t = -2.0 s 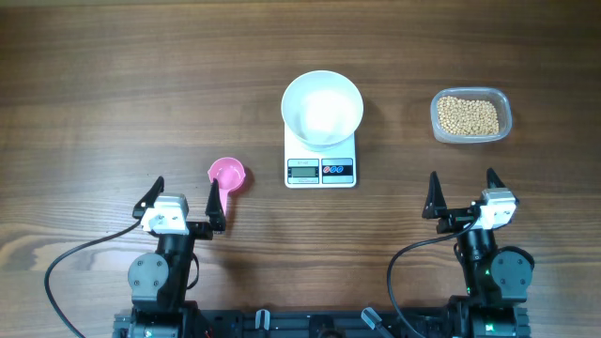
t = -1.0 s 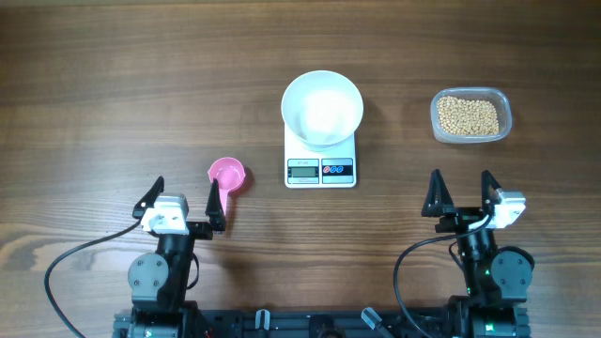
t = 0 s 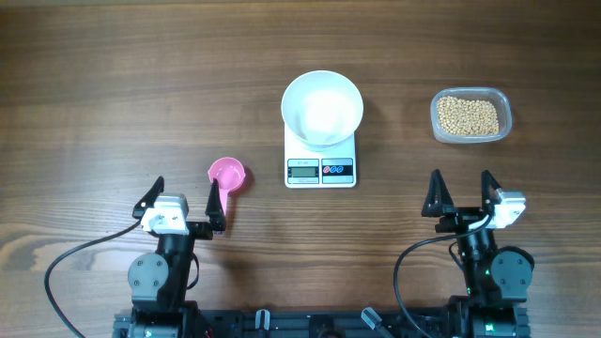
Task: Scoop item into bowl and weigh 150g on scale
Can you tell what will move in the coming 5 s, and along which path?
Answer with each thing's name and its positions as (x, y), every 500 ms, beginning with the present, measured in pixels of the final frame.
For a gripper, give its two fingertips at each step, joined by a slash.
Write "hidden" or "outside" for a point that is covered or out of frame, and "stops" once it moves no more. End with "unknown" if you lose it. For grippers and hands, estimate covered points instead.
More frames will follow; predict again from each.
robot's left gripper: (163, 178)/(214, 180) (163, 178)/(214, 180) (167, 173)/(219, 179) (164, 173)/(217, 179) (186, 155)/(235, 169) (189, 186)/(236, 169) (182, 204)/(221, 181) (181, 204)/(219, 182) (191, 207)/(222, 186) (207, 217)/(230, 200) (212, 210)/(232, 194)

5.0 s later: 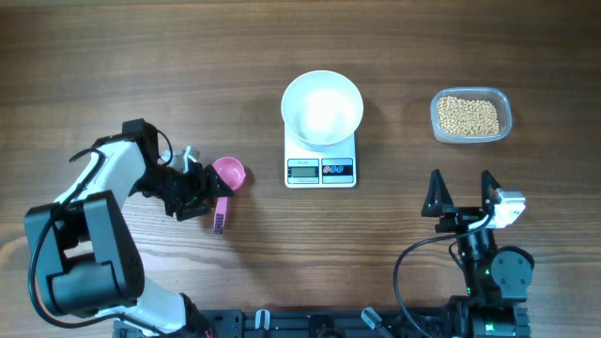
pink measuring scoop: (227, 187) (226, 186) (228, 180) (232, 164) (227, 167) (225, 163) (226, 157) (228, 153) (228, 151) (227, 150) (223, 142)
robot's left gripper: (212, 210)/(232, 194) (222, 215)/(235, 205) (236, 204)/(236, 204) (243, 188)/(243, 188) (227, 192)/(236, 188) (217, 184)/(242, 171) (230, 172)/(246, 160) (233, 167)/(242, 159) (226, 175)/(252, 147) (234, 164)/(251, 142) (240, 156)/(244, 151)

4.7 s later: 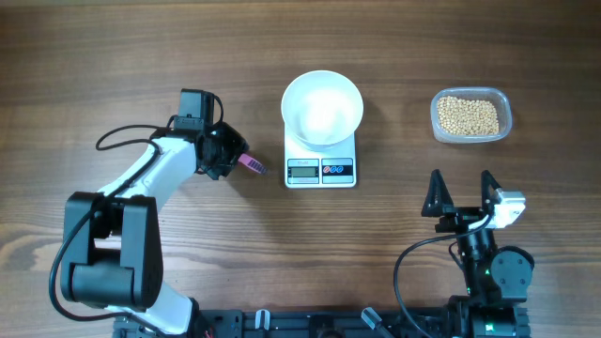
pink measuring scoop: (226, 149) (220, 138) (214, 126) (184, 86) (173, 56) (177, 40) (221, 45) (240, 46) (243, 46) (249, 48) (252, 49)
robot's left gripper: (237, 159)/(247, 147) (243, 154)/(243, 153) (228, 129)/(228, 129) (202, 108)/(202, 108) (195, 56)/(195, 56) (206, 48)/(206, 48) (250, 48)/(250, 48) (268, 52)/(268, 52) (275, 52)/(275, 52) (275, 52)/(275, 52) (280, 54)/(280, 54)
robot's right gripper: (436, 171)/(482, 172) (436, 171)/(482, 172) (436, 171)/(482, 172) (452, 164)/(469, 167) (474, 108)/(505, 106) (394, 43)/(396, 46) (281, 77)/(286, 89) (289, 58)/(291, 68) stops

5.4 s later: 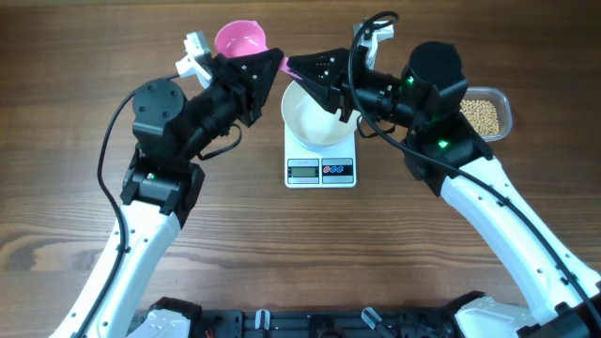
pink measuring scoop: (253, 49) (258, 47) (293, 35) (417, 46) (502, 73) (519, 87) (524, 69) (519, 66) (501, 75) (499, 73) (503, 59)
robot's left gripper: (280, 53)/(280, 53) (280, 53)/(280, 53) (281, 68)/(280, 38) (276, 101)/(293, 78) (269, 116)/(292, 100) (245, 130)/(278, 118) (275, 153)/(293, 150) (327, 178)/(329, 178) (324, 180)/(324, 180) (328, 174)/(328, 174) (332, 164)/(332, 164)
robot's right gripper: (291, 63)/(291, 68) (291, 68)/(291, 68) (331, 49)/(331, 50) (425, 61)/(426, 62) (512, 95)/(512, 95) (516, 93)/(517, 93) (520, 79)/(520, 79) (521, 76)/(521, 76) (509, 83)/(509, 83) (508, 80)/(509, 80) (513, 67)/(514, 67)

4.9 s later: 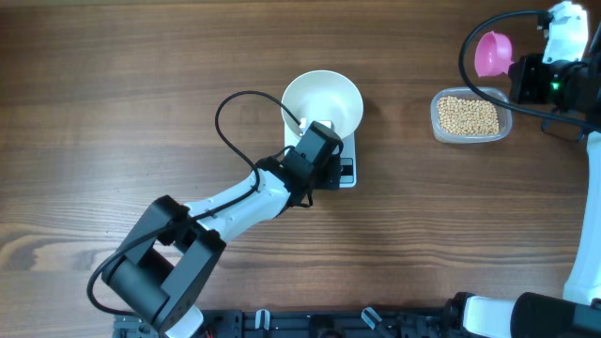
pink measuring scoop: (503, 59) (504, 58) (504, 57) (504, 57) (504, 57) (504, 57) (503, 58) (498, 64) (502, 53) (505, 43) (504, 45)
robot's left gripper: (331, 166)/(331, 166) (327, 164)/(327, 164) (327, 166)/(327, 166) (328, 168)/(328, 168) (328, 169)/(328, 169) (328, 169)/(328, 169) (332, 156)/(332, 156) (132, 139)/(182, 112) (105, 157)/(150, 123) (179, 145)/(216, 123) (298, 170)/(298, 170)
robot's right gripper: (513, 68)/(513, 68) (513, 67)/(514, 67) (513, 67)/(514, 67) (513, 67)/(514, 67) (513, 67)/(514, 67) (513, 67)/(514, 67) (513, 67)/(514, 67) (508, 74)/(508, 74) (507, 77)/(507, 77) (515, 54)/(516, 54) (515, 55)/(515, 55)

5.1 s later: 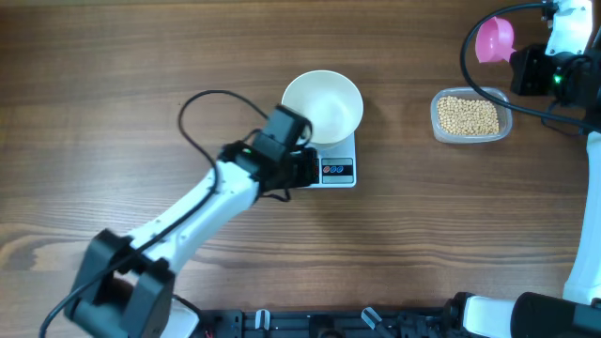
robot's left gripper: (314, 170)/(314, 170) (322, 160)/(322, 160) (328, 169)/(328, 169) (329, 168)/(329, 168) (329, 167)/(329, 167) (327, 169)/(327, 169) (327, 168)/(327, 168) (327, 167)/(327, 167) (327, 167)/(327, 167) (332, 156)/(332, 156) (333, 161)/(333, 161)

